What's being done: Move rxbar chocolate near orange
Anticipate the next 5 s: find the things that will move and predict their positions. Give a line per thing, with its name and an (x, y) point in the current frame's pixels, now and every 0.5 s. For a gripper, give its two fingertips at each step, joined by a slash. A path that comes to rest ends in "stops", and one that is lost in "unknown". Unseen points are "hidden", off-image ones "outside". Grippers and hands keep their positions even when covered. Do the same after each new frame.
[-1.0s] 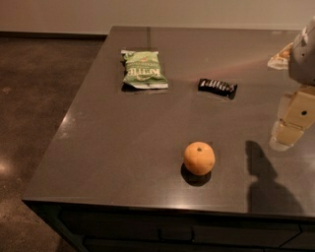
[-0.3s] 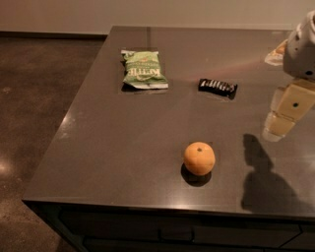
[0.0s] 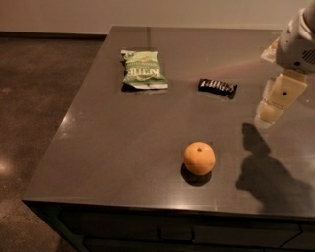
black RXBAR chocolate bar: (218, 87) (218, 87) (218, 87) (218, 87) (218, 87) (218, 87) (218, 87) (219, 86) (221, 90) (221, 101) (223, 116)
robot gripper: (261, 124)/(262, 57) (249, 109)/(257, 53) (241, 99)/(254, 53) (231, 97)/(247, 57) (223, 97)/(240, 63) (219, 97)/(232, 70) (218, 93)/(224, 80) (221, 91)/(224, 82) (224, 94)/(227, 85) (227, 103)/(229, 92) (231, 117)/(231, 105)

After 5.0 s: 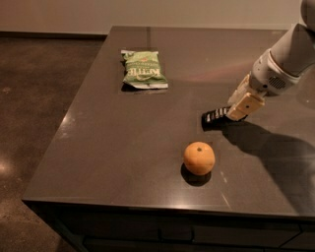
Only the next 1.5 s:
black RXBAR chocolate bar: (223, 116) (226, 131) (225, 145) (227, 149)
robot gripper: (231, 117)/(231, 105) (234, 130)/(232, 119) (233, 134)/(231, 129) (235, 145)/(227, 124)

